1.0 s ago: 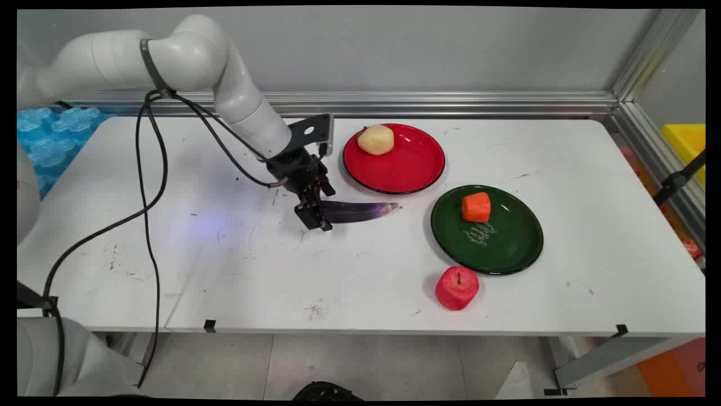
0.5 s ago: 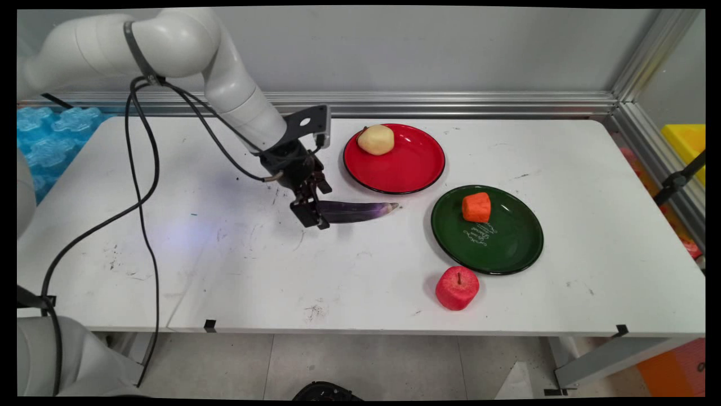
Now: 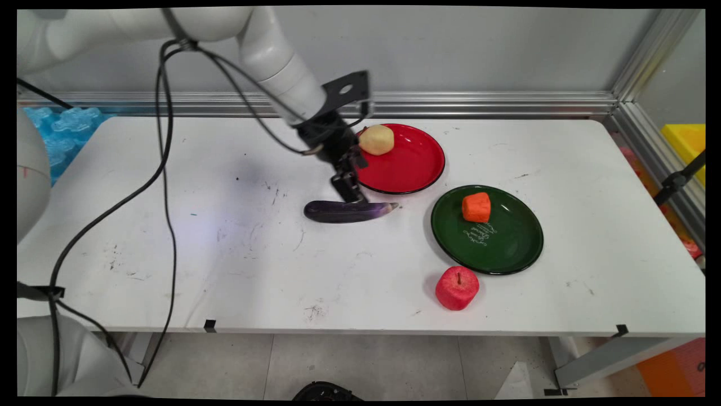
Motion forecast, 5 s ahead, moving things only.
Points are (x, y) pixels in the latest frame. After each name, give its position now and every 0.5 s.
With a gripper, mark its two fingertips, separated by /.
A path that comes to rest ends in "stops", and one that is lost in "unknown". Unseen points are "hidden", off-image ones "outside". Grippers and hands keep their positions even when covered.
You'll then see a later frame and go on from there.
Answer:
orange carrot piece: (477, 208) (477, 208) (477, 208) (477, 208) (477, 208) (475, 203) (470, 191) (449, 187) (419, 196) (391, 213) (367, 228)
robot gripper: (363, 204)/(364, 166) (423, 187)/(419, 151) (463, 193)/(457, 157) (478, 210)/(472, 178) (480, 220)/(475, 191) (479, 217)/(474, 194) (476, 205)/(470, 183) (455, 202)/(451, 179) (426, 212)/(424, 188) (399, 230)/(398, 204) (375, 245)/(376, 218)

